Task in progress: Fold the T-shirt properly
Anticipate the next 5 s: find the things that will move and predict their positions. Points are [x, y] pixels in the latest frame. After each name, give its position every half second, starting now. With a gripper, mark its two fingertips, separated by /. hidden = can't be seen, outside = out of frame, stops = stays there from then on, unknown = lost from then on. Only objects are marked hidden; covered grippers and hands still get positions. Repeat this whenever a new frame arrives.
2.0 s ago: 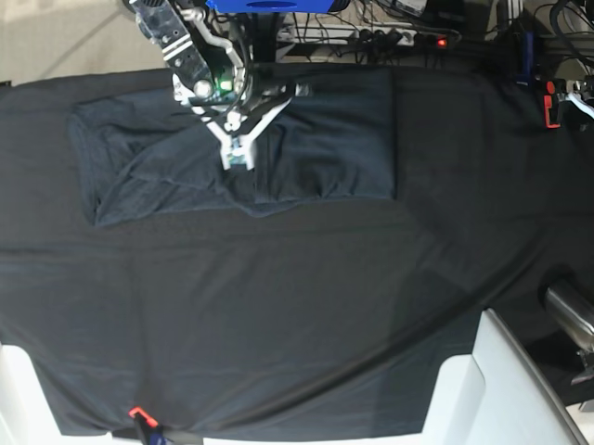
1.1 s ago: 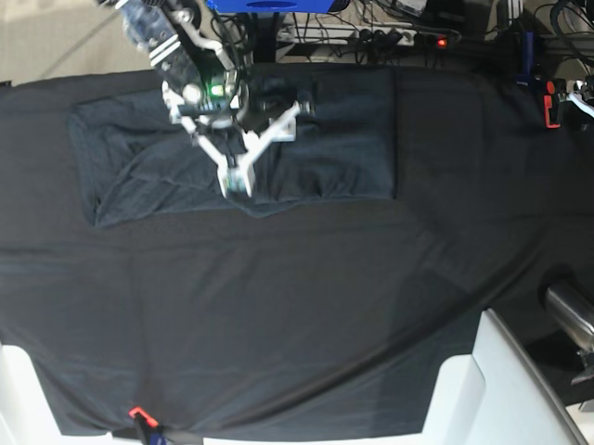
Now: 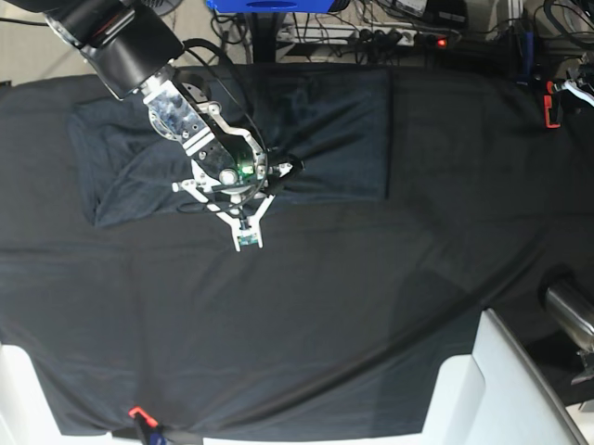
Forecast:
dark navy T-shirt: [236, 145] [236, 145] [237, 145] [238, 145] [238, 145] [238, 145] [241, 144] [249, 143] [257, 143] [288, 142] [310, 140]
robot's right gripper: [246, 194]/[244, 194] [266, 204]/[264, 204] [269, 202]/[243, 204] [168, 260]/[111, 252] [119, 198]/[84, 190] [98, 186]/[69, 172] [149, 179]/[119, 170] [166, 165]/[141, 161] [166, 154]/[163, 153] [199, 165]/[196, 165] [273, 154]/[269, 154]

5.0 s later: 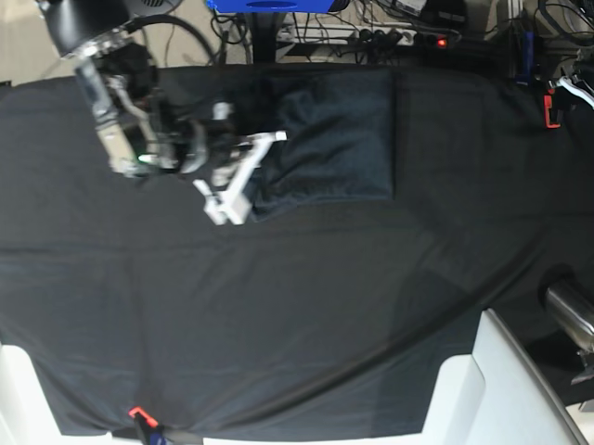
dark navy T-shirt: [310, 140] [318, 139] [323, 139] stops
robot's right gripper: [273, 154]/[269, 154] [308, 165]/[304, 164] [321, 152]/[316, 152] [352, 152]/[348, 152] [362, 153]/[333, 153] [377, 159]/[329, 158] [402, 138]/[358, 154] [430, 119]/[394, 150] [448, 163]/[414, 195] [318, 149]/[317, 150] [333, 121]/[332, 122]

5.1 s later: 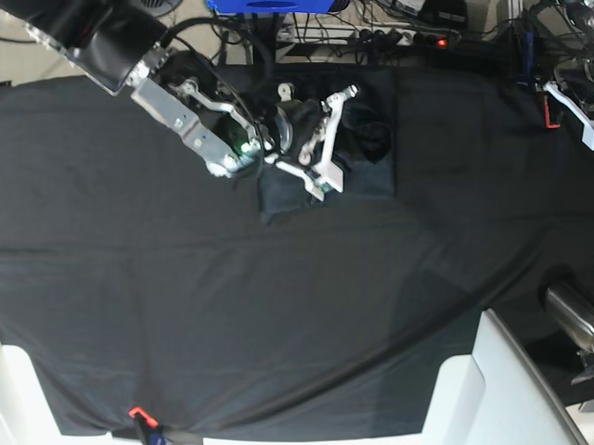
robot's left gripper: [554, 113]/[554, 113] [554, 117]/[554, 117] [555, 117]/[555, 117] [554, 117]/[554, 117] [554, 117]/[554, 117] [554, 116]/[554, 116] [526, 118]/[526, 118] [506, 154]/[476, 144] [435, 142]/[395, 131] [388, 143]/[352, 137] [364, 130]/[359, 130]
robot's right gripper: [336, 123]/[335, 123] [372, 89]/[372, 89] [350, 145]/[349, 145] [310, 142]/[309, 142] [357, 179]/[356, 179] [336, 234]/[335, 234] [285, 190]/[284, 190] [234, 167]/[233, 167] [232, 129]/[231, 129] [232, 120]/[231, 120] [232, 120]/[231, 120]

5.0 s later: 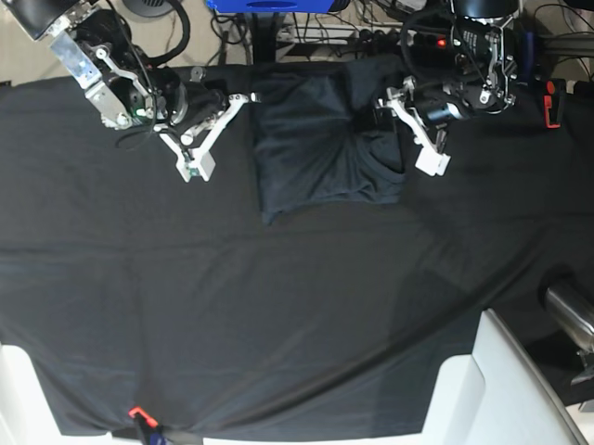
dark navy T-shirt: [329, 137] [326, 140] [310, 147] [290, 154] [273, 158] [257, 160] [260, 166] [263, 171] [265, 176] stops
robot's left gripper: [364, 130]/[359, 130] [361, 141]/[356, 138] [353, 178]/[350, 171] [303, 191]/[304, 182] [272, 199]/[273, 191] [257, 204]/[258, 196] [258, 206]/[259, 198] [263, 245]/[265, 213] [253, 311]/[256, 246] [279, 182]/[279, 182] [283, 126]/[283, 126]
robot's right gripper: [232, 120]/[231, 120] [203, 134]/[202, 134] [204, 137]/[203, 137] [185, 157]/[184, 157] [179, 162]/[178, 161] [179, 166]/[178, 166] [179, 165]/[178, 165] [179, 165]/[178, 164] [180, 164]/[179, 164] [193, 163]/[192, 163] [225, 148]/[224, 148]

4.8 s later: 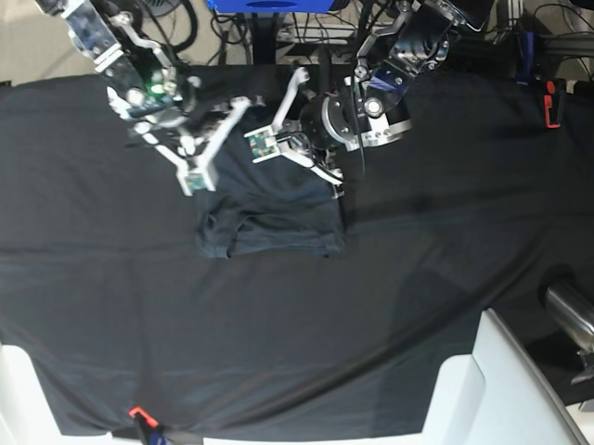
robot's left gripper: [277, 140]/[276, 140] [289, 137]/[289, 137] [310, 118]/[310, 117] [297, 131]/[297, 131] [302, 124]/[302, 123] [309, 122]/[309, 121] [363, 126]/[363, 126] [427, 35]/[426, 34] outside outside outside
robot's right gripper: [222, 145]/[221, 146] [227, 145]/[226, 145] [227, 140]/[226, 141] [232, 151]/[231, 151] [225, 151]/[224, 151] [222, 134]/[221, 134] [213, 147]/[212, 148] [121, 68]/[120, 68] outside outside [164, 5]/[163, 5]

